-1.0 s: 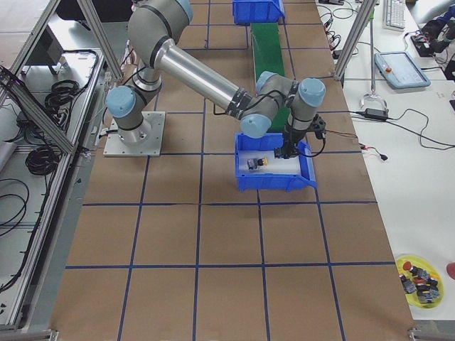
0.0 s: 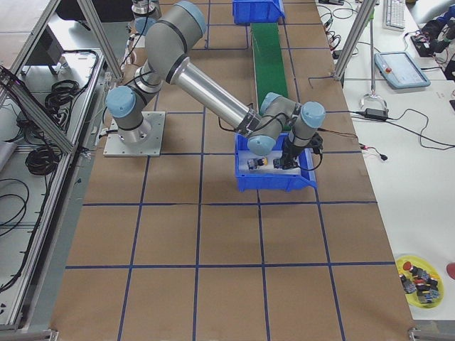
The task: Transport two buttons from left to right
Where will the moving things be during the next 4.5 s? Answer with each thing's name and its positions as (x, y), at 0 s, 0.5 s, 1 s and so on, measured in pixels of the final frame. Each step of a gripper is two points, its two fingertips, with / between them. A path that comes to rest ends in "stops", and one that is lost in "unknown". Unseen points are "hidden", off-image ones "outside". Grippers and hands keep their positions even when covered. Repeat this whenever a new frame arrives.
robot's right gripper: (283, 161)/(284, 169) (284, 157)/(287, 172) (289, 147)/(293, 165) (286, 107)/(289, 125) (263, 62)/(263, 77) (243, 48)/(242, 62) (242, 43)/(242, 56) stops

